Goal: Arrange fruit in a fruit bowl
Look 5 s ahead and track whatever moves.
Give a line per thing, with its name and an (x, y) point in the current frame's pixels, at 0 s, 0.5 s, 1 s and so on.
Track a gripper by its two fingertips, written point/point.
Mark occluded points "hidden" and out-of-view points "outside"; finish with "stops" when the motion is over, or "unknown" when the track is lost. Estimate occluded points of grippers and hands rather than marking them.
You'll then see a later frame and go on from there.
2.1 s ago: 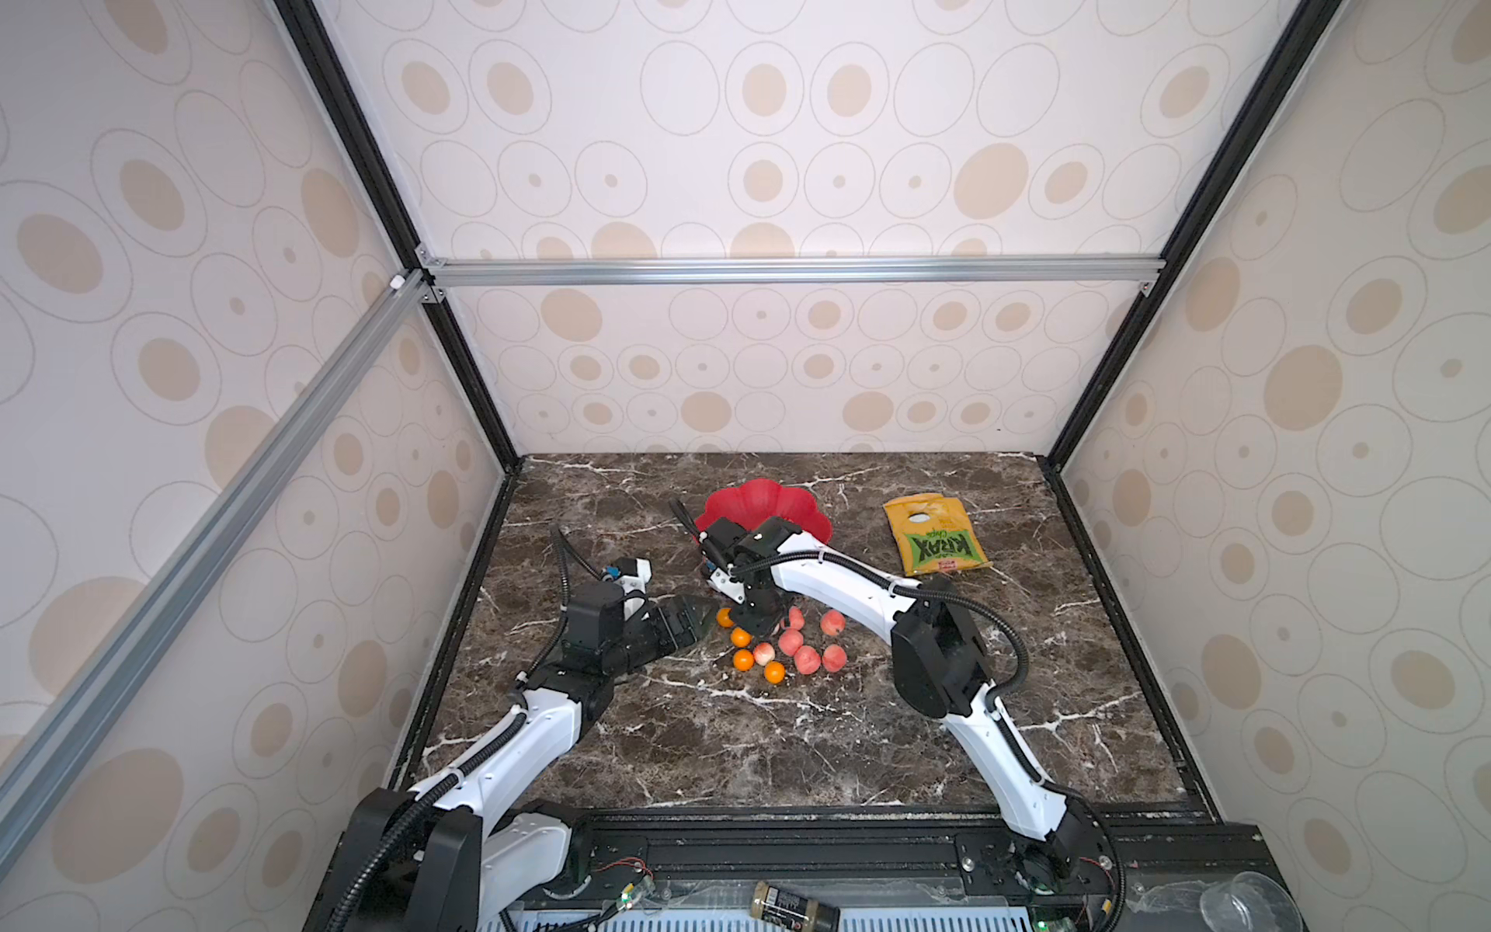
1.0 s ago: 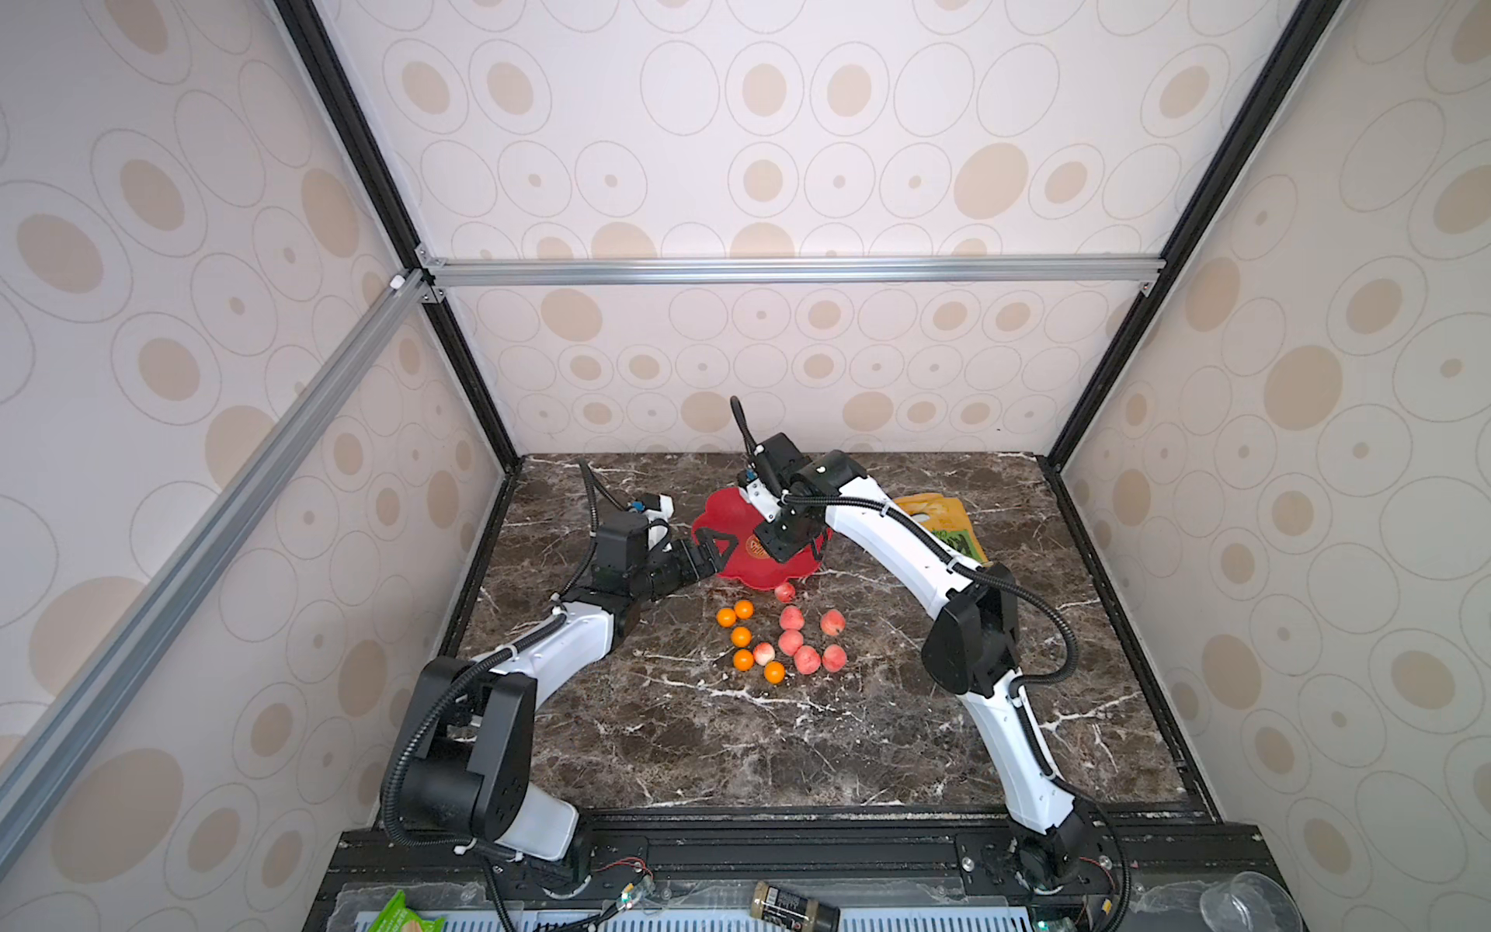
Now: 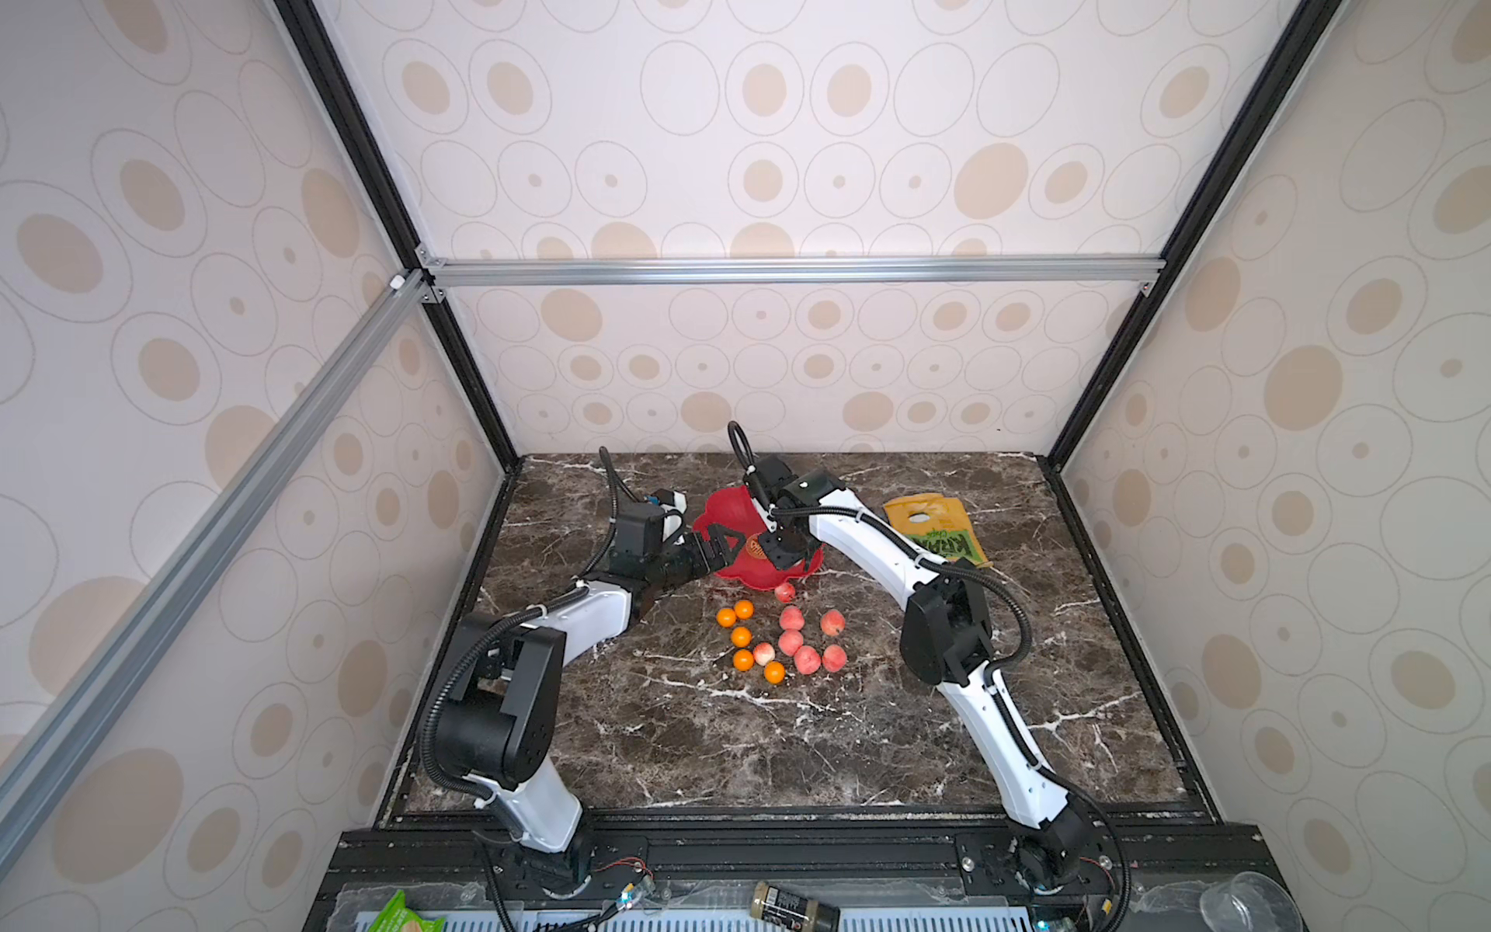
left gripper: (736, 531)/(741, 555) (741, 533)/(745, 556) (745, 534)/(748, 557) (745, 534)/(748, 557) (743, 531)/(745, 554) (734, 560)/(739, 587) (728, 587)/(735, 618) (736, 591)/(742, 622) stops
right gripper: (776, 566)/(794, 555) (776, 569)/(794, 557) (775, 571)/(795, 559) (774, 573)/(796, 557) (774, 570)/(797, 556) (782, 588)/(807, 577) (789, 606)/(815, 597) (785, 610)/(810, 601) stops

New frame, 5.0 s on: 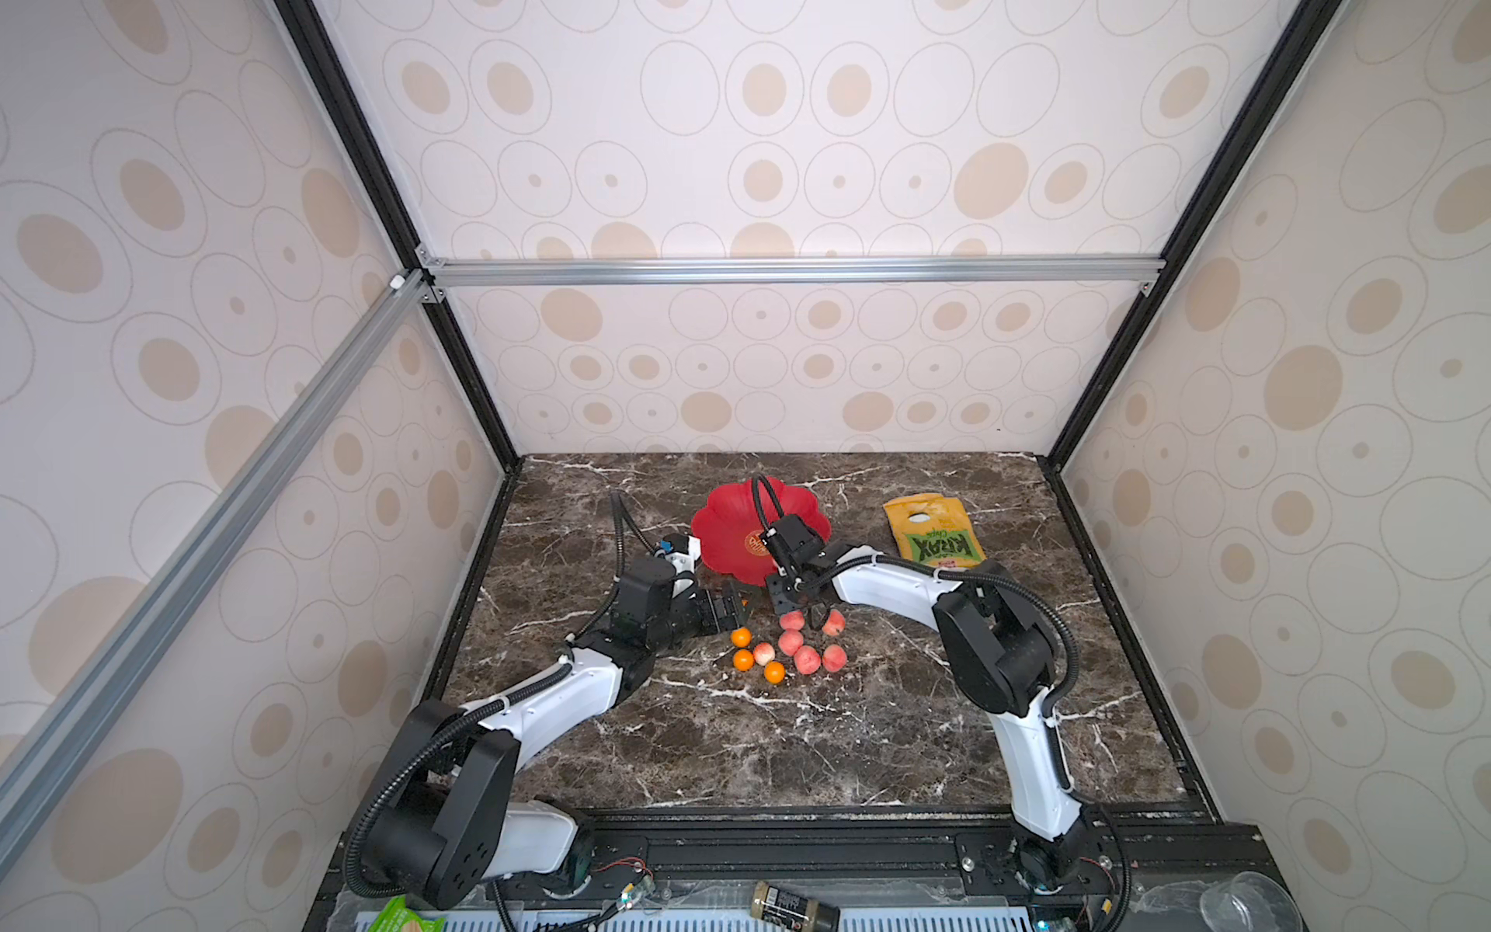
left gripper: (743, 592)/(748, 622) (743, 592)/(748, 622) (745, 592)/(750, 622) (750, 596)/(754, 626) (750, 594)/(755, 625) (750, 594)/(755, 624) (750, 594)/(755, 624) (750, 594)/(755, 624) (752, 592)/(757, 622) (757, 583)/(762, 613) (757, 558)/(762, 586)
right gripper: (776, 606)/(801, 596) (776, 606)/(801, 596) (778, 608)/(804, 599) (787, 612)/(812, 603) (785, 608)/(811, 599) (783, 604)/(809, 594) (783, 603)/(806, 594) (783, 603)/(804, 594) (789, 605)/(810, 595) (802, 603)/(823, 594) (787, 568)/(808, 561)

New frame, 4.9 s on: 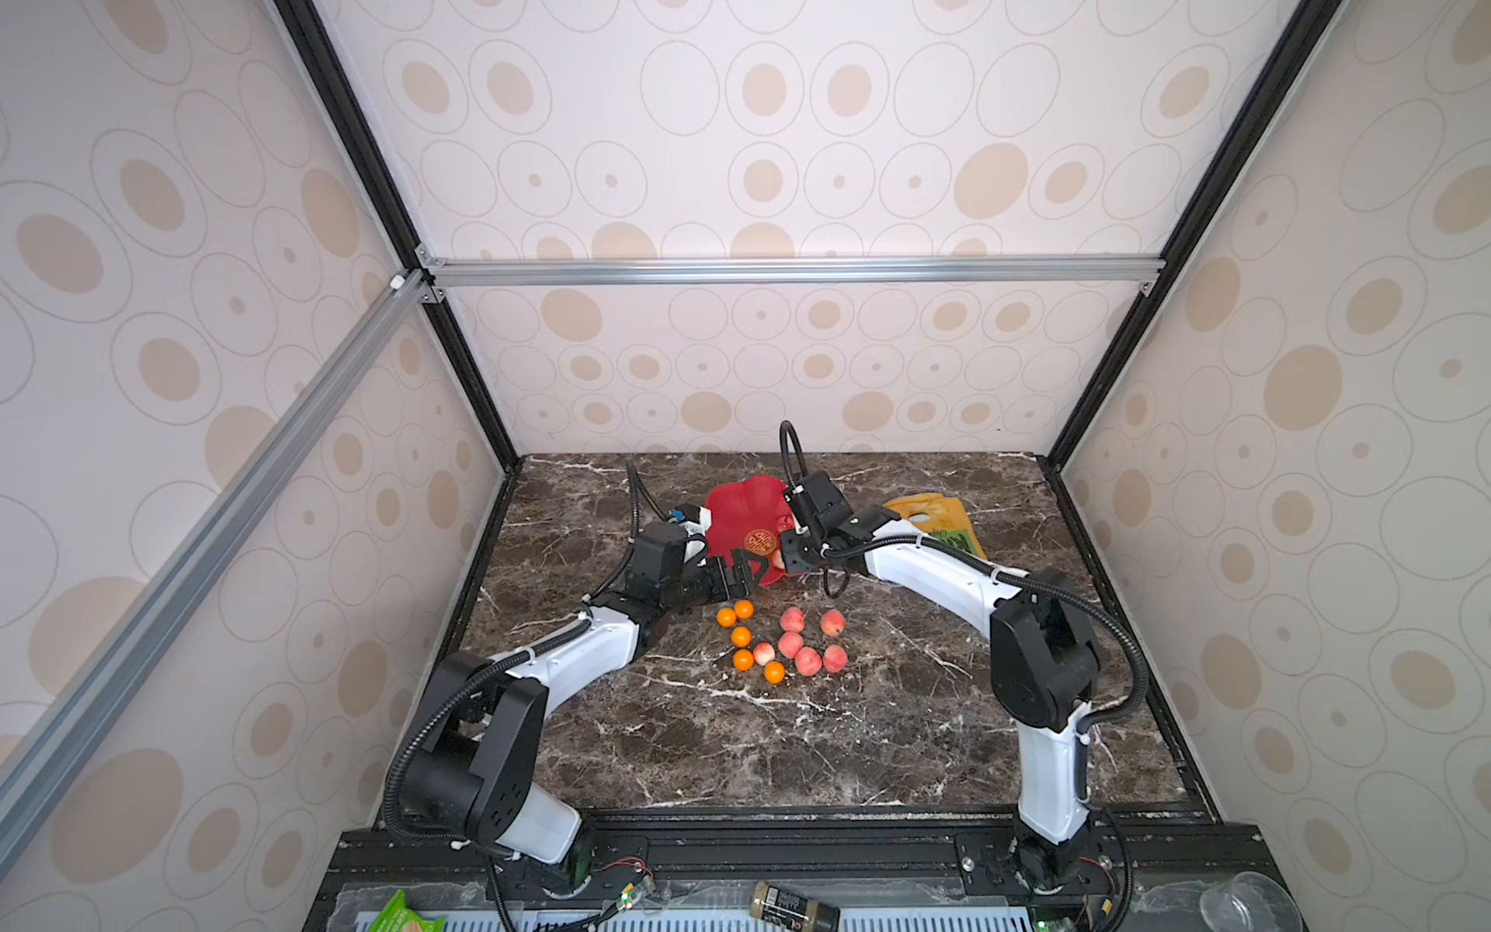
left gripper: (760, 559)/(764, 587) (743, 550)/(748, 576) (738, 548)/(743, 573) (734, 546)/(739, 572) (725, 540)/(731, 565) (727, 536)/(731, 562) (727, 536)/(731, 562) (727, 536)/(731, 562) (726, 536)/(731, 562) (720, 538)/(726, 563) (708, 570)/(716, 597)
right gripper: (790, 569)/(811, 562) (769, 566)/(790, 559) (755, 567)/(776, 560) (746, 558)/(767, 551) (749, 555)/(770, 548) (753, 558)/(774, 551) (756, 562)/(777, 555) (756, 564)/(779, 557) (755, 563)/(781, 556) (760, 554)/(786, 547) (770, 582)/(796, 574)

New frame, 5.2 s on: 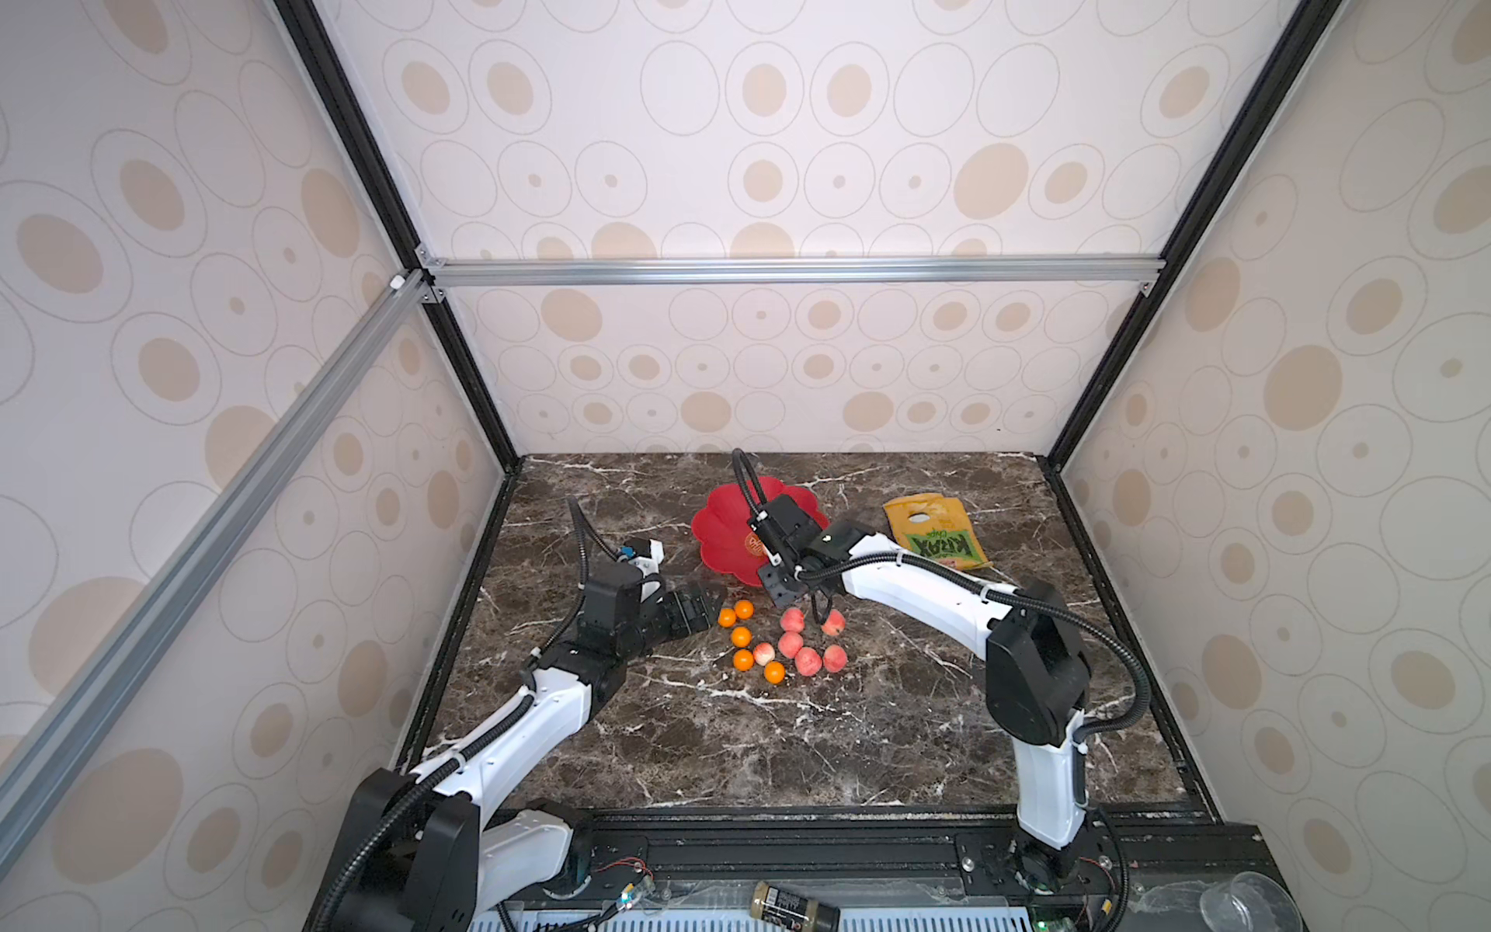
left gripper: (701, 592)/(711, 620) (726, 640)/(731, 671) stops
right gripper: (776, 603)/(801, 594) (773, 638)/(796, 624) (761, 656)/(785, 642) (760, 660)/(783, 646) (760, 662)/(783, 648) (760, 664)/(783, 650) (761, 664)/(782, 650) (762, 664)/(780, 650) (762, 664)/(780, 650) (762, 660)/(780, 646) (763, 649)/(781, 635)

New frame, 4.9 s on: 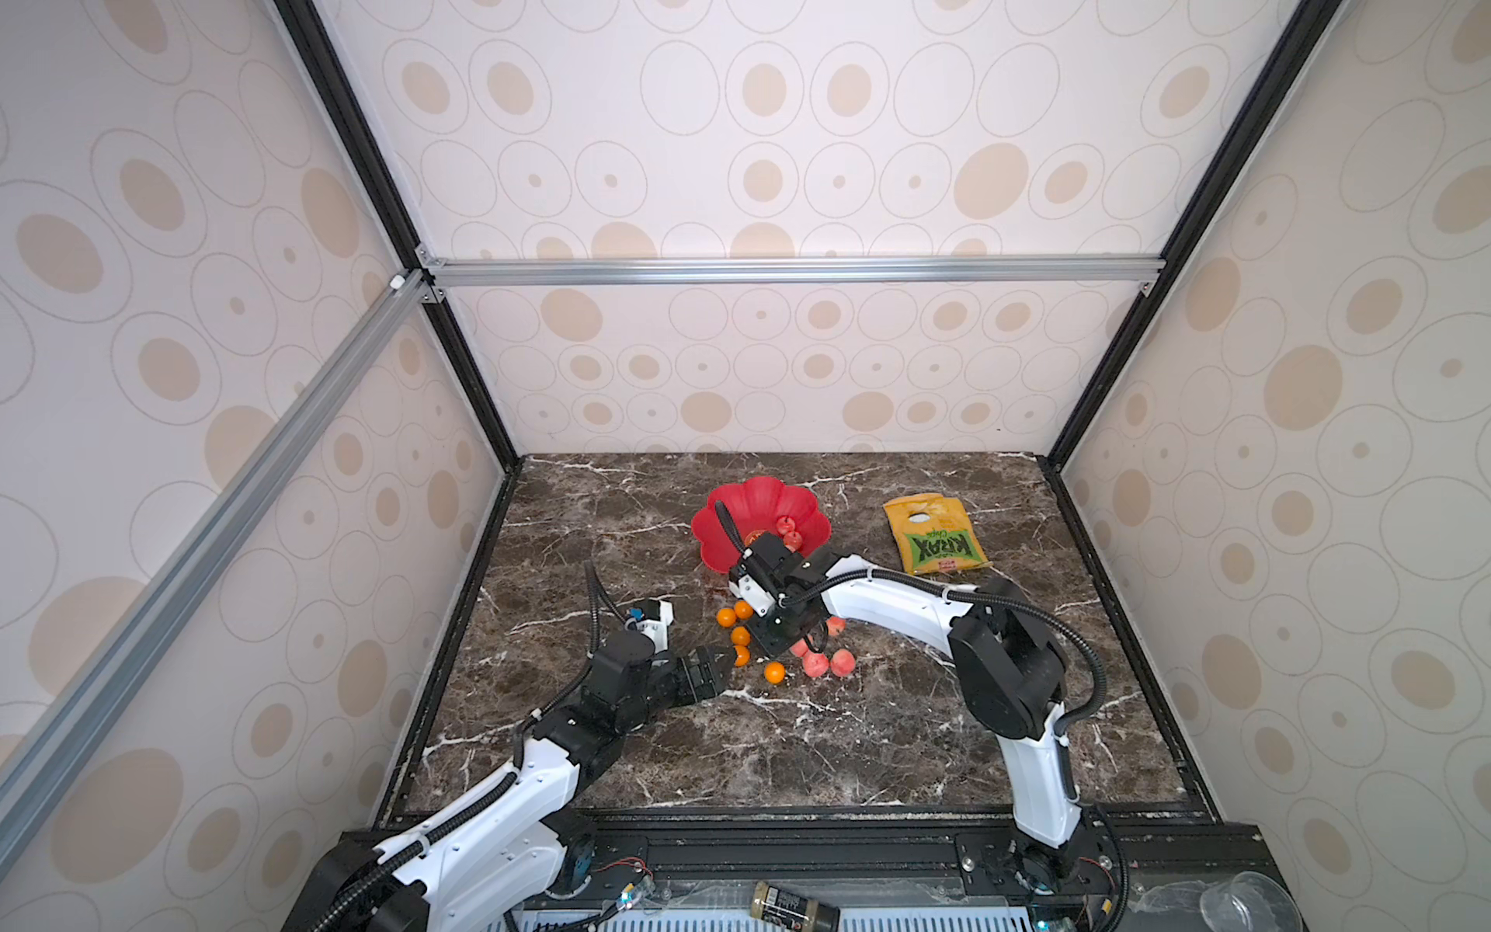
left gripper: (724, 655)/(729, 685) (724, 620)/(730, 650) (729, 584)/(735, 614) (740, 552)/(745, 579) (738, 538)/(743, 564) stops
right gripper: (762, 657)/(780, 643) (767, 617)/(786, 604) (769, 579)/(788, 567) (762, 555)/(782, 545) stops

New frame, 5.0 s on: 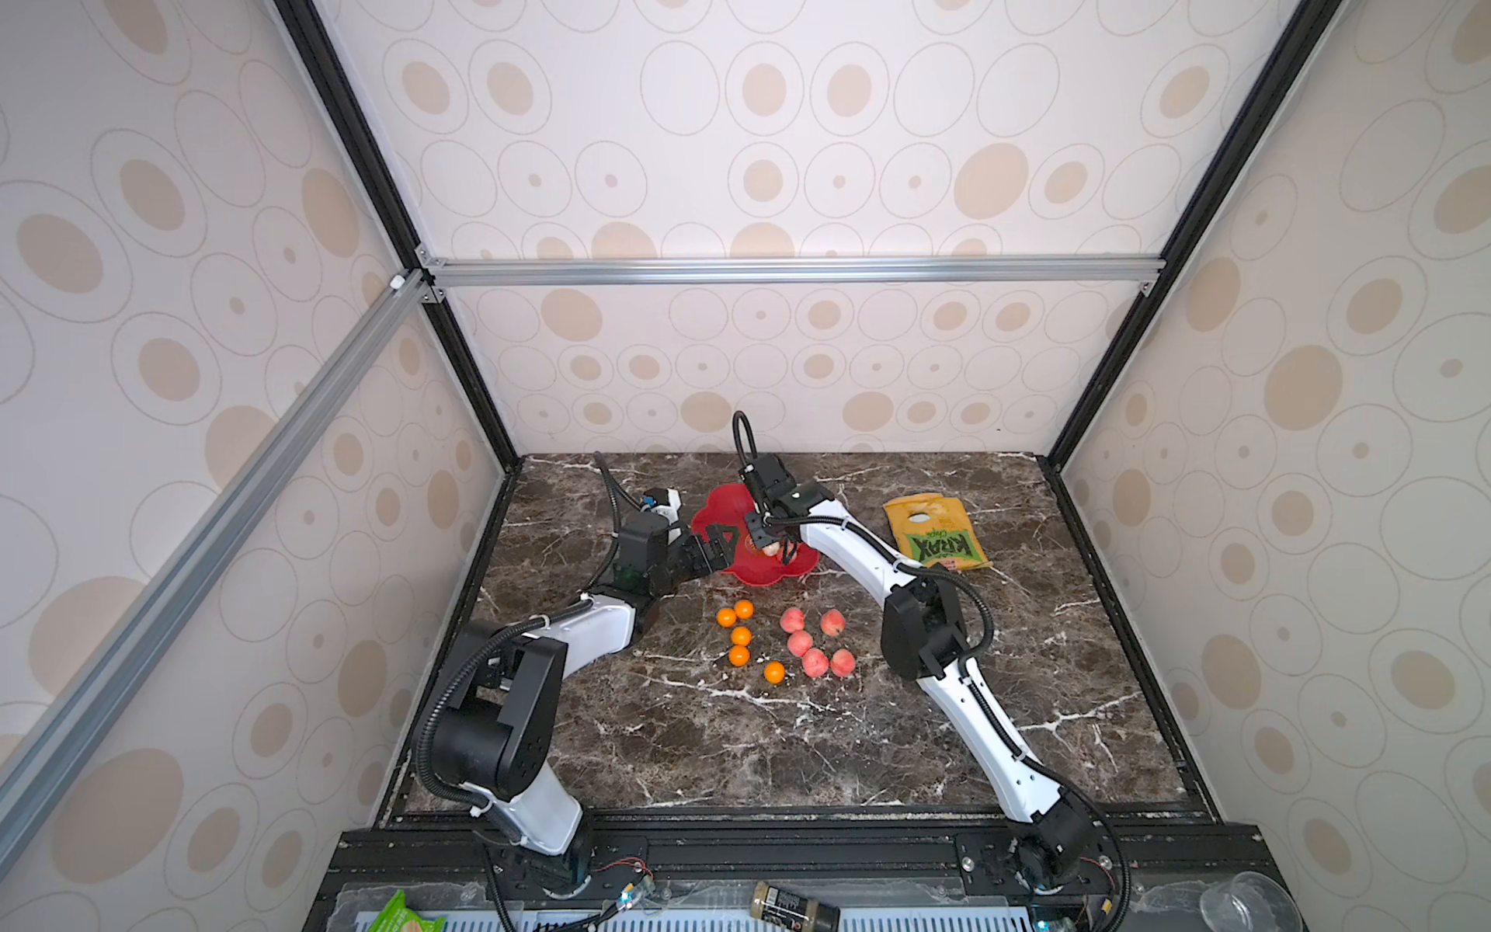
left gripper: (731, 531)/(736, 557) (731, 531)/(736, 557) (727, 527)/(731, 552) (718, 538)/(724, 566) (738, 596)/(743, 627) (769, 652)/(769, 685) (780, 659)/(778, 692) stops
right gripper: (757, 548)/(783, 541) (757, 548)/(783, 541) (760, 531)/(785, 524) (780, 538)/(806, 531) (820, 599)/(846, 589) (838, 650)/(864, 638) (836, 660)/(864, 649) stops

